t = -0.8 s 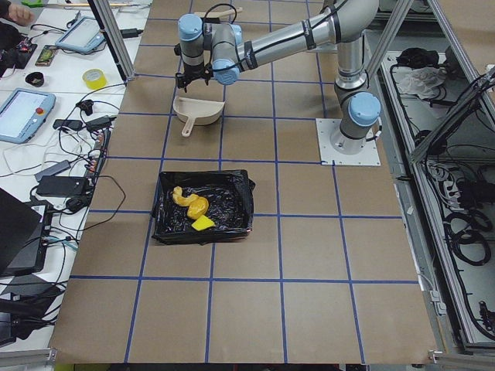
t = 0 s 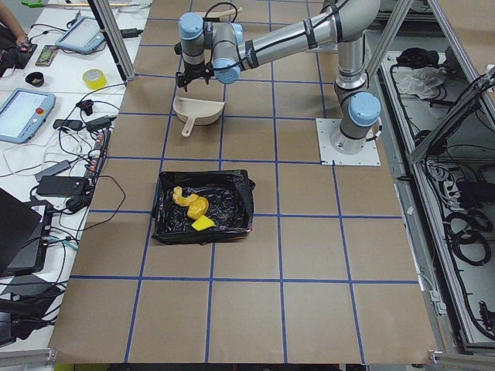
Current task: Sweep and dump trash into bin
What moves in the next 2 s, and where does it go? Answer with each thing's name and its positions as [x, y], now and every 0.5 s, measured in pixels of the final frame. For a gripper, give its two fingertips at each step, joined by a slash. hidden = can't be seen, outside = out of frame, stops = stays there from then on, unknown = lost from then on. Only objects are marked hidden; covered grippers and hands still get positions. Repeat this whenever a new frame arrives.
robot's left gripper: [187, 91]/[206, 84] [187, 90]/[207, 83] [187, 89]/[206, 82] [188, 89]/[205, 79] [192, 88]/[202, 73]

